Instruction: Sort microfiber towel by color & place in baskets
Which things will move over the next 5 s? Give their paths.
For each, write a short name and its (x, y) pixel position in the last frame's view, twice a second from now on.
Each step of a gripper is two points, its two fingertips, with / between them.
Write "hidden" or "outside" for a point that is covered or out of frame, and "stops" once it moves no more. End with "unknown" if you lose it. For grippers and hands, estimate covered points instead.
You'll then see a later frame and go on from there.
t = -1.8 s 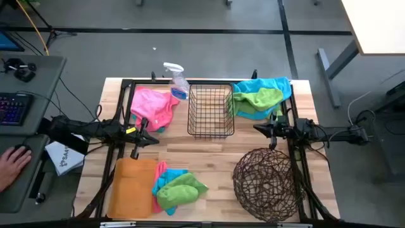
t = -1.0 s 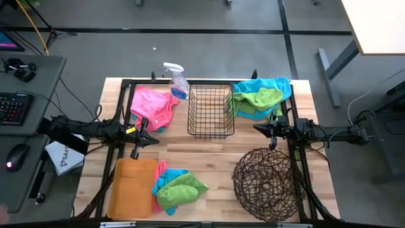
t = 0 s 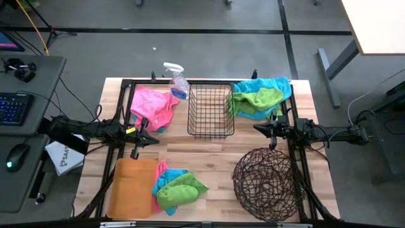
pink microfiber towel: (153, 108) (153, 108) (153, 108) (153, 108) (153, 108) (153, 109) (153, 110) (152, 107) (156, 100) (187, 86) (211, 92)
robot's left gripper: (159, 143)/(159, 143) (159, 143)/(159, 143) (144, 111)/(144, 111) (173, 115)/(173, 115) (149, 108)/(152, 111) (149, 108)/(157, 112) (149, 110)/(157, 114) (153, 110)/(153, 111) (145, 80)/(145, 80) (182, 72)/(182, 72) (206, 78)/(206, 78)

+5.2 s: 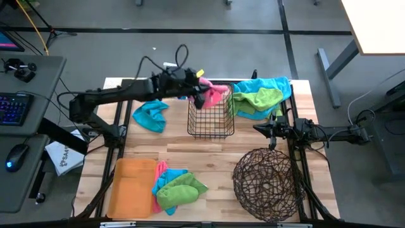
pink microfiber towel: (210, 93) (210, 110) (209, 114) stops
pink microfiber towel: (163, 186) (163, 186) (163, 186) (163, 186) (163, 186) (163, 186) (164, 181) (166, 172) (171, 160) (190, 130) (210, 104)
blue microfiber towel: (170, 187) (170, 187) (170, 187) (170, 187) (170, 187) (170, 187) (172, 183) (176, 177) (180, 169) (181, 162) (180, 159)
robot's left gripper: (210, 88)/(210, 88) (209, 98)/(210, 99) (212, 110)/(213, 118) (175, 150)/(175, 160) (163, 153)/(164, 162) (163, 156)/(163, 164) (163, 160)/(162, 168) (164, 161)/(164, 162) (160, 156)/(160, 156) (192, 107)/(192, 107) (206, 95)/(206, 95)

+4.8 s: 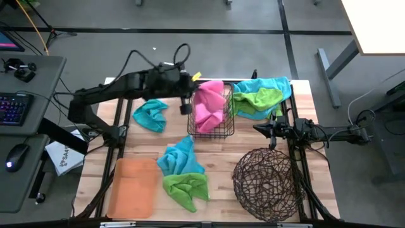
pink microfiber towel: (209, 100) (211, 109) (211, 114) stops
teal microfiber towel: (151, 115) (151, 115) (151, 115) (151, 115) (151, 115) (153, 115) (150, 125) (136, 156) (128, 185) (132, 187) (135, 189)
robot's left gripper: (201, 88)/(201, 88) (214, 104)/(214, 104) (205, 99)/(208, 107) (171, 112)/(175, 121) (147, 112)/(154, 118) (151, 115)/(156, 120) (159, 112)/(159, 112) (132, 153)/(132, 153) (125, 183)/(125, 183) (131, 184)/(131, 188) (132, 183)/(132, 192)

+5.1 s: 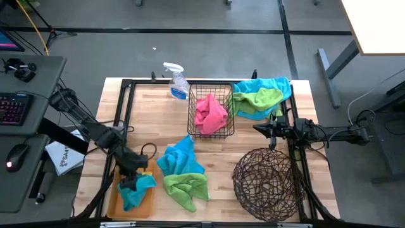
blue microfiber towel: (180, 159) (180, 159) (180, 159) (180, 159) (188, 155) (167, 159) (142, 173) (130, 180) (136, 179) (139, 185) (138, 188)
robot's left gripper: (136, 182)/(135, 190) (159, 167)/(157, 177) (173, 149)/(174, 160) (177, 150)/(178, 159) (180, 151)/(180, 151) (157, 144)/(157, 144) (122, 170)/(122, 170) (112, 169)/(112, 169) (125, 166)/(125, 166) (139, 195)/(139, 195) (126, 182)/(126, 182)

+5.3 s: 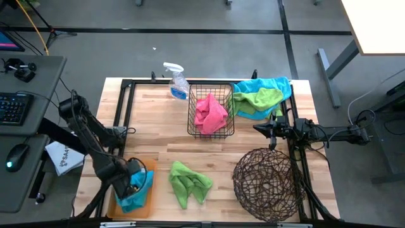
robot's left gripper: (125, 179)/(125, 179) (134, 180)/(134, 180) (129, 179)/(131, 184) (139, 178)/(139, 186) (159, 184)/(159, 184) (151, 178)/(151, 178) (142, 176)/(142, 176) (138, 168)/(138, 168) (154, 156)/(154, 157) (181, 132)/(181, 135) (182, 98)/(184, 101)

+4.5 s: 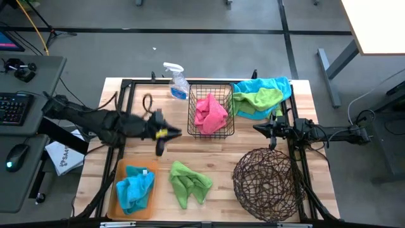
green microfiber towel: (254, 101) (254, 101) (254, 101) (254, 101) (253, 101) (251, 102) (244, 101) (271, 161) (275, 186) (274, 196) (268, 193)
robot's left gripper: (181, 132)/(181, 135) (182, 98)/(184, 101) (177, 78)/(179, 81) (171, 68)/(173, 71) (165, 68)/(166, 70) (169, 73)/(169, 76) (169, 71)/(170, 74) (169, 68)/(169, 72) stops
robot's right gripper: (253, 127)/(253, 127) (254, 124)/(254, 124) (273, 95)/(273, 95) (247, 97)/(252, 95) (246, 106)/(254, 100) (249, 98)/(250, 98) (258, 96)/(258, 96) (270, 149)/(270, 149) (274, 192)/(274, 192) (266, 188)/(268, 188) (272, 184)/(275, 181)

